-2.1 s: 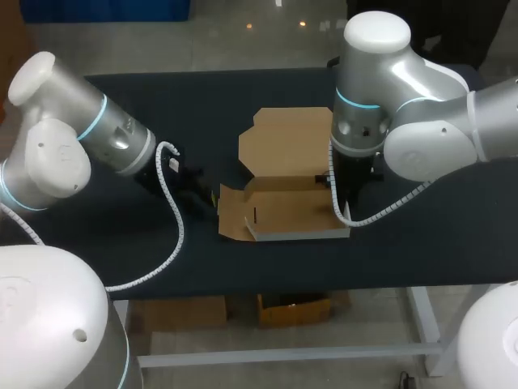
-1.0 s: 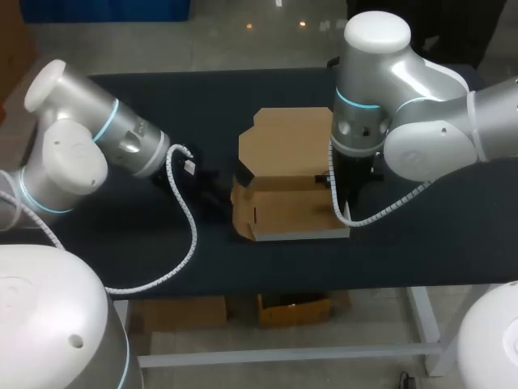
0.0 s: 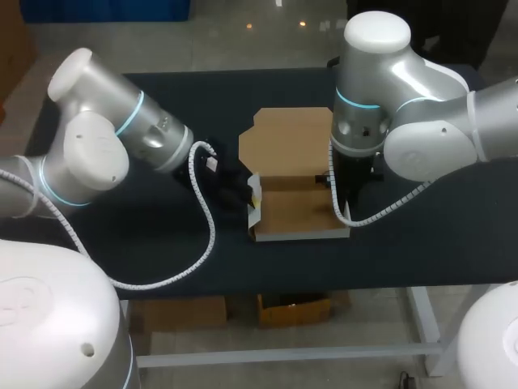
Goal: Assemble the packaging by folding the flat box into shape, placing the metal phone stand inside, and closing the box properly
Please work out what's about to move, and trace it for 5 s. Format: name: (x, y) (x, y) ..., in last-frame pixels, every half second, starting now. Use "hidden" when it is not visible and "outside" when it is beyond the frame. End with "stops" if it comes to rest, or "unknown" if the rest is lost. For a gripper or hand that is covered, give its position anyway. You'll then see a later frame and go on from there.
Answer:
robot's left gripper: (244, 203) (250, 204) (255, 205) (256, 203) (259, 202) (259, 201) (256, 201) (254, 204) (253, 205) stops

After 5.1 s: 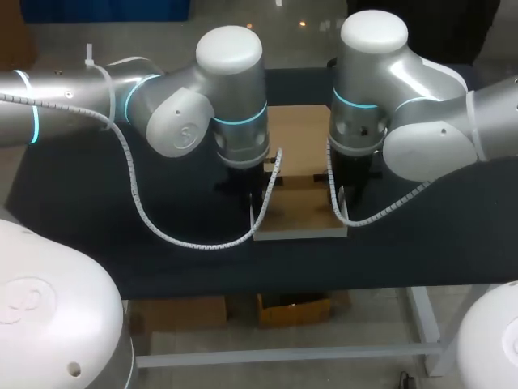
brown and white cardboard box: (294, 173) (293, 171) (291, 170) (289, 170) (287, 170) (286, 171) (285, 171) (284, 171) (283, 170) stops
robot's left gripper: (251, 207) (250, 205) (246, 204) (243, 203) (242, 203) (239, 204) (239, 203) (239, 203) stops
robot's right gripper: (347, 204) (344, 197) (362, 196) (384, 197) (385, 198) (409, 205) (428, 211) (446, 213) (461, 214) (466, 219) (467, 221)

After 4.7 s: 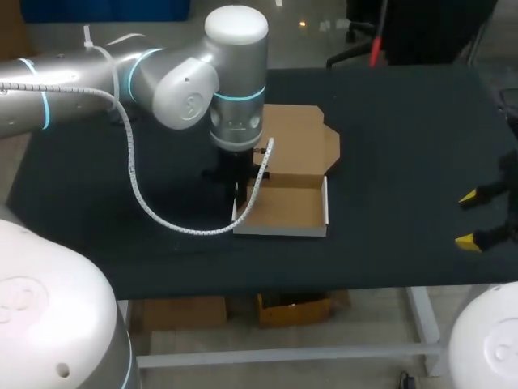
robot's left gripper: (235, 201) (235, 201) (235, 202) (236, 198) (235, 198) (232, 193) (217, 191) (194, 193) (165, 190) (152, 186) (143, 182)
robot's right gripper: (466, 220) (468, 222) (469, 223) (468, 222) (467, 220) (469, 219) (469, 217) (473, 215) (487, 203) (498, 190) (515, 179)

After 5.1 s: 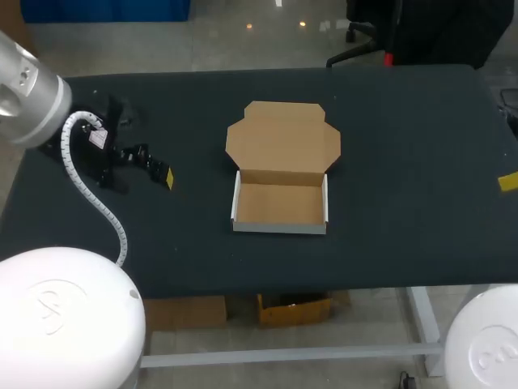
robot's left gripper: (143, 182) (149, 180) (151, 172) (150, 174) (151, 178) (157, 177) (158, 176) (154, 173) stops
robot's right gripper: (515, 179) (514, 169) outside (516, 164) stops

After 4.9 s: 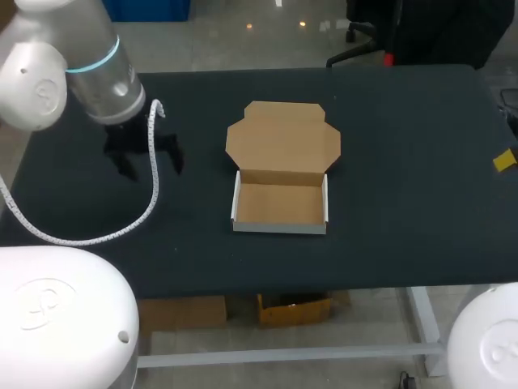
robot's left gripper: (155, 169) (155, 167) (150, 165) (146, 159) (143, 153) (137, 148) (132, 142) (131, 141) (131, 141) (130, 138) (129, 133)

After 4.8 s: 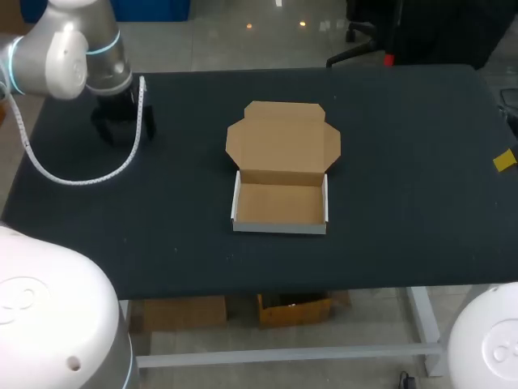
robot's left gripper: (130, 136) (127, 129) (125, 125) (123, 122) (121, 119) (122, 117) (122, 115) stops

